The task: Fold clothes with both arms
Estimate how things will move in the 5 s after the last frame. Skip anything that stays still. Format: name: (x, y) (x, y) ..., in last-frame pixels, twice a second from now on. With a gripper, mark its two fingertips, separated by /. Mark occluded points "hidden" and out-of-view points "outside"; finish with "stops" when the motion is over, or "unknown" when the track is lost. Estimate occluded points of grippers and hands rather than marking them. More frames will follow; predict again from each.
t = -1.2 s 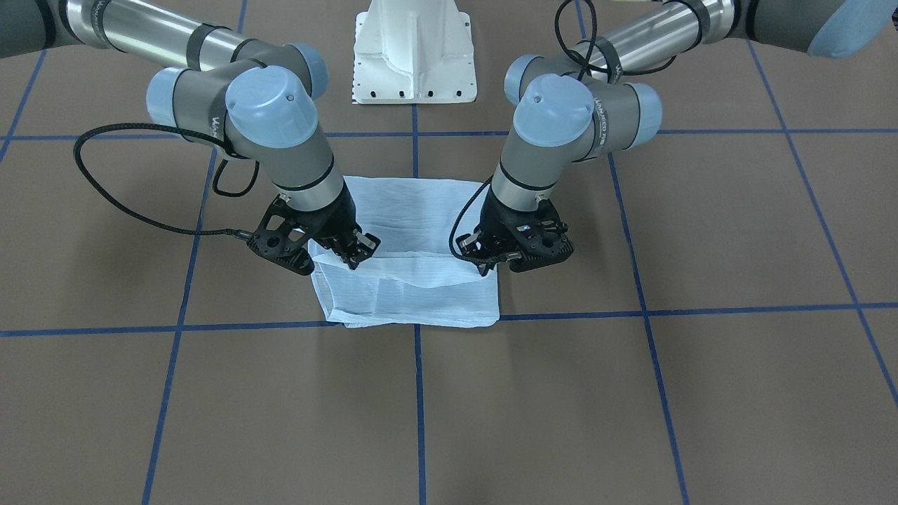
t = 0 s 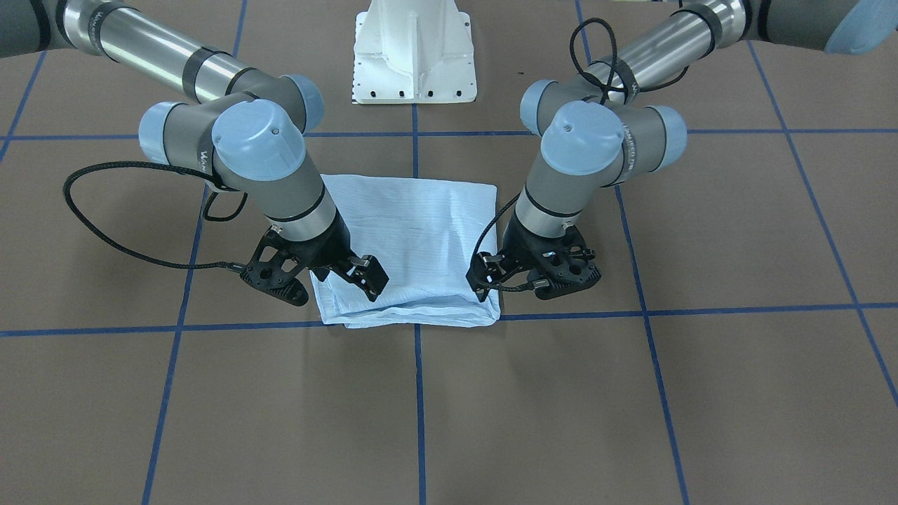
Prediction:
robot's left gripper: (526, 288)/(482, 299) (640, 276)/(585, 278) (823, 279)/(757, 273) outside/(884, 229) outside outside/(895, 203) outside outside stops
robot's right gripper: (373, 297)/(327, 279) (260, 317)/(204, 308) (72, 325)/(2, 330) outside outside outside outside outside outside outside outside

